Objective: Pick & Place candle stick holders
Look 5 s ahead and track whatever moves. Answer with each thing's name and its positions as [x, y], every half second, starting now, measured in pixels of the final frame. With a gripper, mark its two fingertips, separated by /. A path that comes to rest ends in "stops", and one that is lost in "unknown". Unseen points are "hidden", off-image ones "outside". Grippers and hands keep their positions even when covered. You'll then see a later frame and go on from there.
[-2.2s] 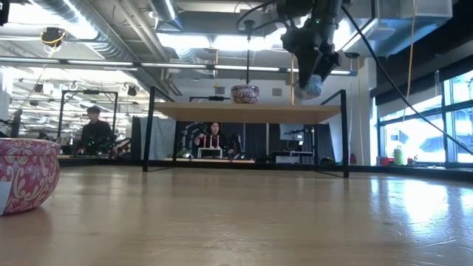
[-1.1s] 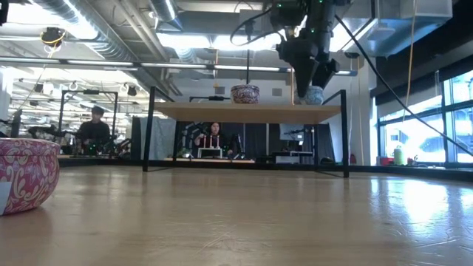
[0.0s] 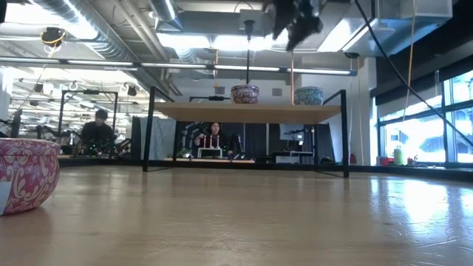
gold candlestick holder: hidden hidden hidden hidden hidden hidden hidden hidden hidden [142, 21] [198, 31]
robot's left gripper: outside outside outside outside outside outside outside outside [26, 29]/[25, 27] outside [193, 17]/[193, 17]
robot's right gripper: [274, 43]/[287, 53] outside outside outside/[322, 44] [309, 5]/[331, 51] outside/[319, 44] outside/[308, 40] outside/[308, 40] outside/[308, 40] outside/[293, 11] outside/[329, 26]

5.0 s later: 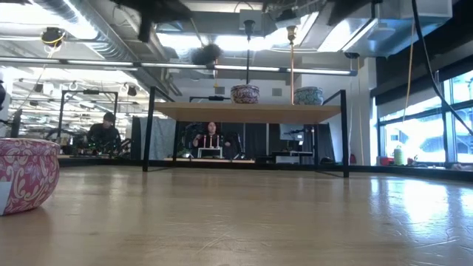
gold candlestick holder: [198, 31] [203, 45] [208, 59] [206, 62] [202, 66] stops
robot's left gripper: [193, 17]/[193, 17] [212, 44]/[212, 44] [210, 61]/[210, 61] [210, 76]/[210, 76] [203, 75]/[204, 75] [203, 75]/[204, 75] [203, 76]/[204, 76] [196, 79]/[199, 77] [183, 61]/[185, 54] [151, 48]/[146, 33] [109, 67]/[81, 42]
robot's right gripper: outside/[329, 26] [333, 18]/[340, 51] [322, 28]/[333, 51] [320, 33]/[330, 55] [323, 30]/[332, 53] [323, 29]/[332, 53] [323, 29]/[332, 53] [323, 29]/[332, 53] [323, 29]/[332, 53] [321, 25]/[329, 51] [325, 28]/[338, 57]

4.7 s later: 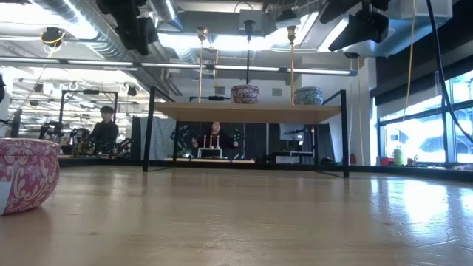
robot's left gripper: [144, 54]/[135, 36] [76, 72]/[23, 41] [30, 29]/outside [70, 69]/outside [50, 111]/outside [73, 106]/outside [61, 108]/outside [69, 106]/outside [65, 108]/outside [65, 133]/outside [39, 152]/outside
robot's right gripper: [321, 24]/[329, 51] [337, 40]/[354, 67] [375, 33]/[394, 72] [423, 16]/[426, 66] [418, 15]/[418, 64] [410, 15]/[410, 62] [404, 11]/[406, 59] [402, 12]/[405, 59] stops

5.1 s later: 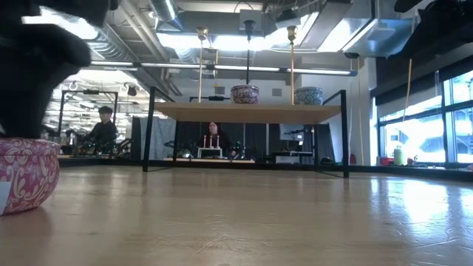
pink patterned candle tin: [12, 176] [6, 177] [2, 177] [2, 177] [0, 177] [102, 105] [171, 62] [182, 69] [188, 86] [188, 91] [189, 91]
robot's left gripper: [24, 155]/outside [33, 162]/outside [45, 166]/outside [27, 178]/outside outside [108, 121]/[86, 123] [173, 60]/[185, 49] [181, 80]/[187, 72] [187, 97]/[190, 91] [188, 100]/[189, 95] [185, 100]/[188, 96]
robot's right gripper: [400, 12]/[402, 59] [391, 9]/[396, 56] [389, 8]/[395, 55] [389, 8]/[394, 55] [388, 6]/[393, 54] [387, 6]/[393, 54] [406, 4]/[399, 54] [348, 36]/[359, 67] [311, 56]/[330, 75] [308, 62]/[328, 80] [307, 63]/[327, 80]

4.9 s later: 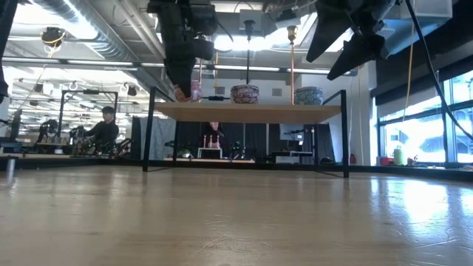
robot's left gripper: [186, 100]/[188, 97] [186, 99]/[191, 96] [187, 98]/[193, 95] [188, 96]/[194, 96] [188, 96]/[194, 96] [188, 96]/[194, 96] [188, 96]/[194, 96] [192, 87]/[199, 88] [203, 77]/[209, 69] [208, 69]/[208, 63] [198, 72]/[199, 72]

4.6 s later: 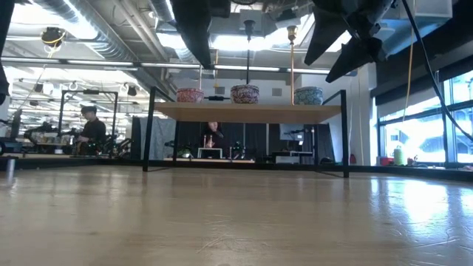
robot's left gripper: [207, 68]/[207, 64] [194, 73]/[194, 73] [190, 74]/[190, 74] [189, 86]/[189, 86] [190, 85]/[190, 85] [190, 87]/[190, 87] [191, 88]/[191, 88] [218, 76]/[218, 76] [238, 82]/[238, 82] [240, 85]/[240, 85] [240, 86]/[240, 86]

